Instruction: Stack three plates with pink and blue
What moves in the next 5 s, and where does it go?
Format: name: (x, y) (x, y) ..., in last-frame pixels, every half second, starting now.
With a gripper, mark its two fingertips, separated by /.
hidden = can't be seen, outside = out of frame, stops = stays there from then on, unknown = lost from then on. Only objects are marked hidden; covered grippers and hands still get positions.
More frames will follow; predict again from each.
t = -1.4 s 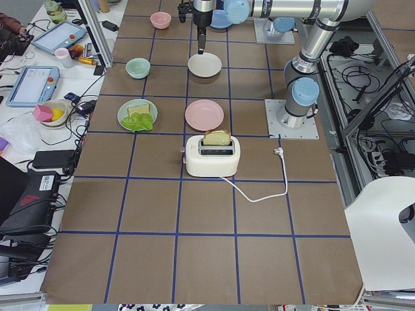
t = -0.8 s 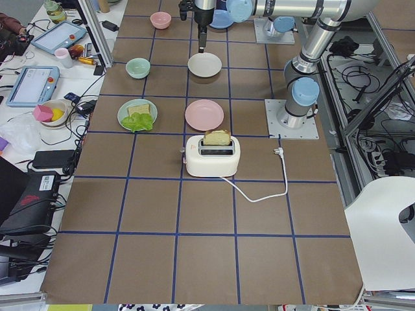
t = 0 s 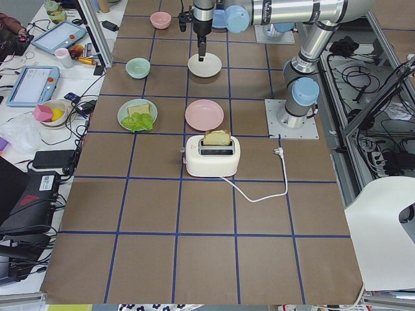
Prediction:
pink plate: (204, 115) (204, 115) (204, 115) (204, 115) (204, 115) (204, 115) (204, 115) (205, 115) (207, 115) (207, 113) (202, 106)
right gripper: (201, 62)/(201, 58) (203, 73)/(203, 70) (205, 85)/(205, 81) (207, 96)/(207, 92) (207, 99)/(207, 96) (208, 102)/(208, 99) (209, 105)/(209, 102) (209, 105)/(209, 102) (208, 104)/(208, 102) (208, 102)/(208, 100) (205, 94)/(205, 92)

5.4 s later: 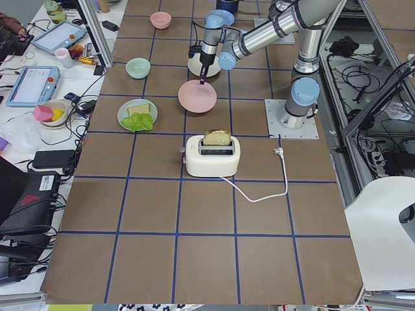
pink plate: (197, 96) (196, 79) (196, 65) (195, 61) (197, 58) (202, 58) (206, 59) (205, 60) stops
right gripper: (202, 84)/(202, 82) (202, 68)/(202, 66) (202, 55)/(202, 53) (201, 51)/(201, 49) (202, 49)/(202, 47) (206, 49)/(206, 47) stops

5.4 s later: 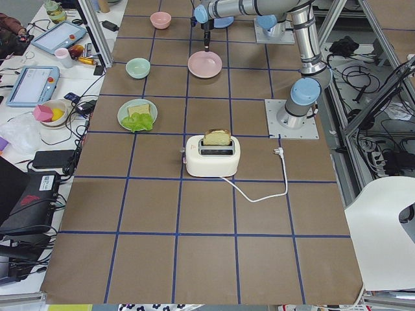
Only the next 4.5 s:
blue plate: (219, 18) (217, 20) (215, 23) (211, 29) (207, 36) (207, 50) (206, 55) (205, 60) (205, 64) (205, 64)
right gripper: (207, 52)/(207, 49) (206, 43)/(206, 41) (205, 37)/(205, 34) (202, 34)/(202, 31) (200, 32)/(200, 30) (202, 37)/(202, 34) (204, 38)/(204, 36) stops
left gripper: outside outside (212, 14)/(212, 12) (209, 19)/(209, 17) (206, 26)/(206, 23) (206, 39)/(206, 37) (202, 35)/(202, 33) (198, 31)/(198, 28) (194, 24)/(194, 22) (191, 11)/(191, 8)

